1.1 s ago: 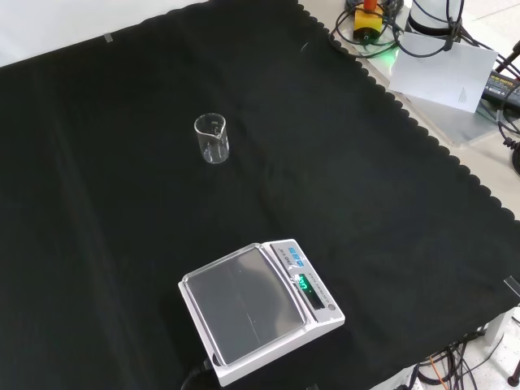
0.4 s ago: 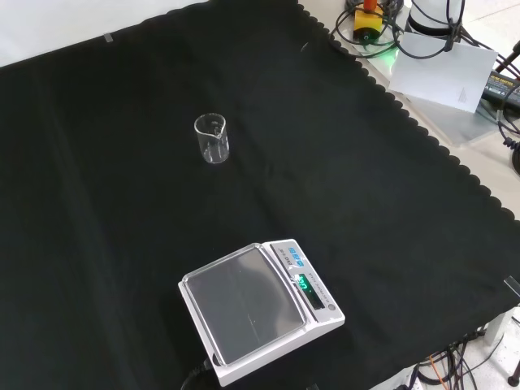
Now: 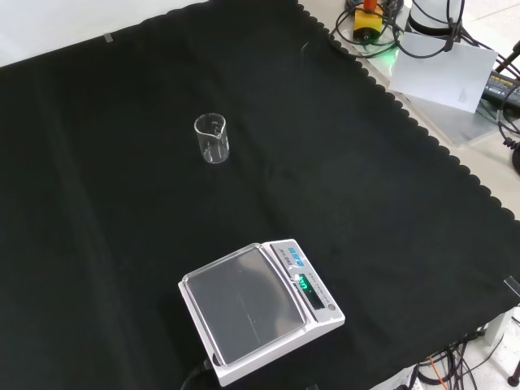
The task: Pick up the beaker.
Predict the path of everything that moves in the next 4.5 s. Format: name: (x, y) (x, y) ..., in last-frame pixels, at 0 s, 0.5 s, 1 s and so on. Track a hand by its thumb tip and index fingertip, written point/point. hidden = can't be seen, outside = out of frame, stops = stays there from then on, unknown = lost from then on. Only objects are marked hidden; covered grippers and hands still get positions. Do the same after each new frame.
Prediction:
white robot hand: outside outside (263, 54)/(188, 32) (256, 82)/(183, 63) (248, 109)/(179, 95) (241, 135)/(175, 128) (236, 144)/(171, 139) (232, 147)/(169, 143) (228, 149)/(179, 149) (228, 150)/(193, 145)

